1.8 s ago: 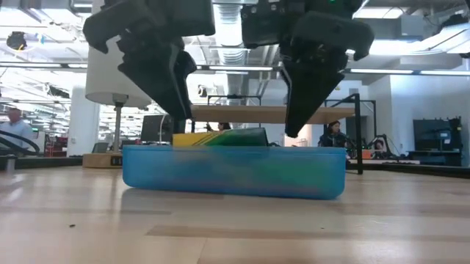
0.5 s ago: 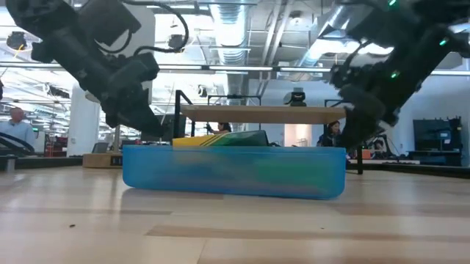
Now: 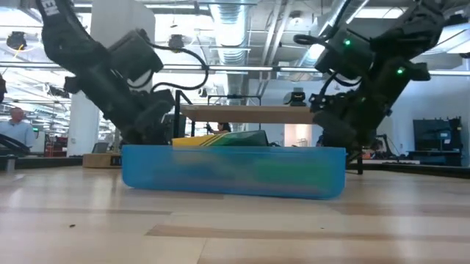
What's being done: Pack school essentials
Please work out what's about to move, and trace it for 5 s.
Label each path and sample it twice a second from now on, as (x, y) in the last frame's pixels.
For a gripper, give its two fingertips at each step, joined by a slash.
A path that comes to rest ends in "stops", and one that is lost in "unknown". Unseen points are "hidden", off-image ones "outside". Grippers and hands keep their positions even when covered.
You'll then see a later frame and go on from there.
translucent blue pencil case: (234, 172) (232, 171) (247, 159) (245, 144) (244, 139) (244, 141) (244, 142) (241, 164) (238, 161) (231, 164) (229, 165)
yellow and green crayon box: (220, 144) (219, 144) (237, 142) (228, 142) (224, 142) (223, 142) (222, 142) (220, 144) (207, 148) (200, 150) (199, 150)
robot's left gripper: (174, 166)/(174, 166) (181, 170)/(181, 170) (184, 141)/(184, 141) (186, 113)/(186, 113) (186, 87)/(186, 87) (154, 21)/(154, 21) (161, 74)/(161, 74) (138, 145)/(138, 145) (147, 134)/(147, 134) (149, 132)/(149, 132) (146, 125)/(146, 125)
robot's right gripper: (318, 177)/(318, 177) (298, 158)/(298, 158) (291, 149)/(291, 149) (281, 109)/(281, 110) (285, 93)/(285, 94) (301, 88)/(301, 89) (312, 81)/(312, 82) (321, 78)/(320, 79) (309, 71)/(309, 71) (289, 127)/(289, 127) (288, 137)/(287, 137)

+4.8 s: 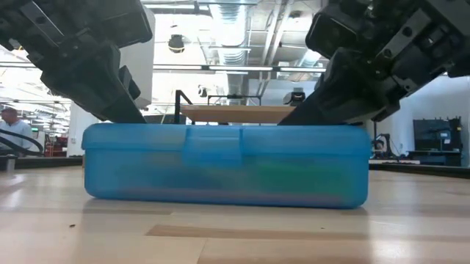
translucent blue pencil case: (226, 166) (233, 165) (240, 163) (245, 163) stops
yellow and green crayon box: (196, 150) (204, 150) (212, 150) (217, 150) stops
robot's left gripper: (145, 137)/(145, 137) (159, 47)/(159, 47) outside outside (126, 9)/(126, 9) (128, 44)/(128, 44) (124, 63)/(124, 63) (124, 64)/(124, 64) (124, 65)/(124, 65) (124, 73)/(124, 73) (124, 77)/(124, 77)
robot's right gripper: (285, 160)/(285, 160) (292, 45)/(291, 46) outside (345, 17)/(344, 18) (350, 35)/(350, 36) (358, 47)/(358, 47) (360, 76)/(360, 77) (357, 88)/(356, 89) stops

